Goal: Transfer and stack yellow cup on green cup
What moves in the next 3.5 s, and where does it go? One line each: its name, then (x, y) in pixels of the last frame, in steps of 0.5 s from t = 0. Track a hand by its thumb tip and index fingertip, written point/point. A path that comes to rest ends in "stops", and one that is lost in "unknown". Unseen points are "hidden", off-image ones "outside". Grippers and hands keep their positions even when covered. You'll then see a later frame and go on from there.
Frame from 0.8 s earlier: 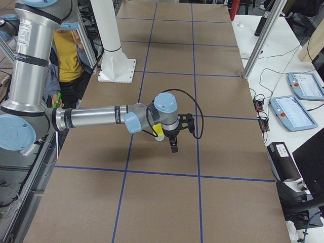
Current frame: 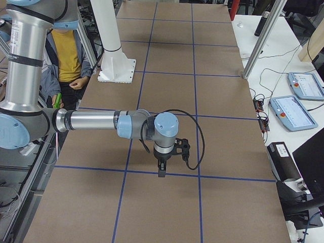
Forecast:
green-handled reacher stick: (57, 126) (61, 123) (66, 121) (62, 124) (57, 129) (54, 133) stops
human hand on the left: (59, 100)/(62, 105) (61, 99)/(64, 105) (63, 98)/(66, 104) (63, 97)/(65, 104) (62, 95)/(62, 104) (61, 95)/(60, 104) (60, 98)/(57, 105) (59, 101)/(55, 105)
human hand on the right: (71, 84)/(70, 86) (72, 85)/(71, 88) (73, 86)/(72, 89) (73, 86)/(72, 89) (72, 86)/(72, 89) (70, 78)/(70, 80) (66, 54)/(65, 54) (62, 34)/(60, 31)

